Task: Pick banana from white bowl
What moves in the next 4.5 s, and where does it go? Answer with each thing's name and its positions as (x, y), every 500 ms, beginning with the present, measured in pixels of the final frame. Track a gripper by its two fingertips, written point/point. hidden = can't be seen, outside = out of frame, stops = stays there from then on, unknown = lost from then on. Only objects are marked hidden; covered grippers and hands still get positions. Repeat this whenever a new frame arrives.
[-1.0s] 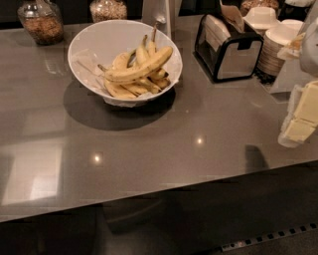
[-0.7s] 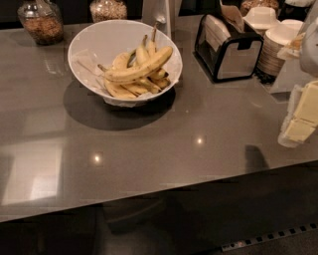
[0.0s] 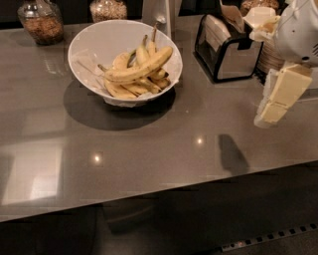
yellow banana: (139, 69) (139, 69) (139, 69) (139, 69) (139, 69) (139, 69) (138, 71) (137, 74) (138, 80) (144, 74)
robot gripper: (261, 124)/(251, 36) (229, 111)/(215, 32) (198, 99)/(178, 29) (173, 90)/(149, 27) (161, 90)/(136, 32) (154, 95)/(129, 46) (150, 96)/(130, 58) (149, 95)/(133, 67) (147, 88)/(137, 73) (151, 84)/(141, 69)

